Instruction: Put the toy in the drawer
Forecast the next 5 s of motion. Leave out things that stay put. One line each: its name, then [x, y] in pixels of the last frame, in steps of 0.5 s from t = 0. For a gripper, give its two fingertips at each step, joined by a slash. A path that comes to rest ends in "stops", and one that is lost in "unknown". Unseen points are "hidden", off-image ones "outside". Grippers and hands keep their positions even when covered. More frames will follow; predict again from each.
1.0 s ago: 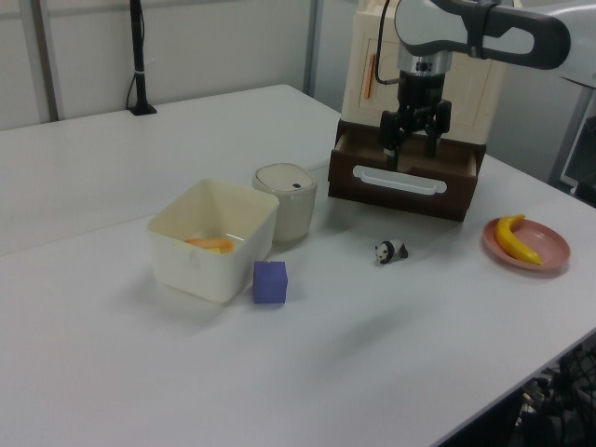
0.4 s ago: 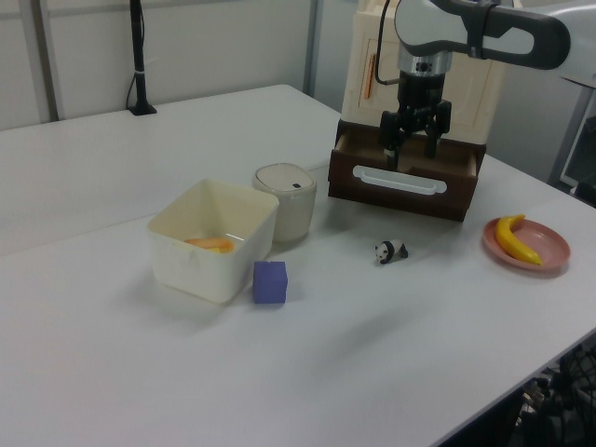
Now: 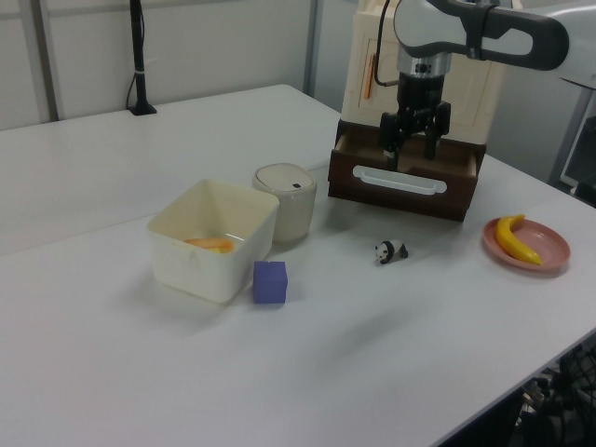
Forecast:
black and white panda toy: [391, 251] [391, 251] [391, 251] [391, 251] [391, 251] [392, 251] [394, 251] [374, 218] [382, 163] [409, 138] hidden
gripper: [427, 159]/[393, 169] [416, 176]/[385, 187] [405, 191]/[395, 213] [382, 210]/[382, 235] [381, 227]/[386, 251] [377, 243]/[385, 264] [379, 250]/[384, 259] [358, 229]/[362, 239] [361, 160]/[363, 169] [401, 121]/[400, 131] [401, 144]/[397, 158]

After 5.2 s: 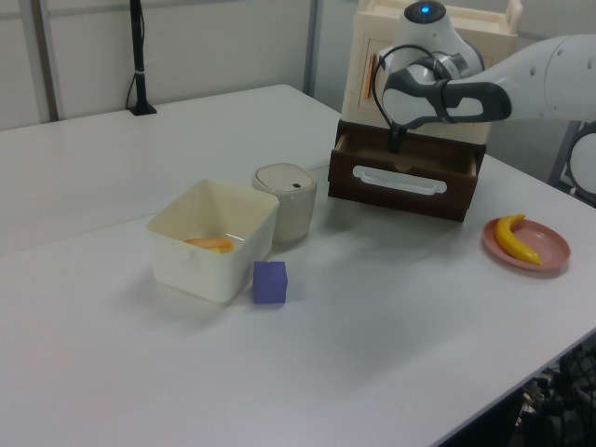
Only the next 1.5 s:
gripper: [403, 130]/[394, 151] [386, 142]/[365, 166] [395, 158]/[357, 169] [397, 170]/[358, 178]

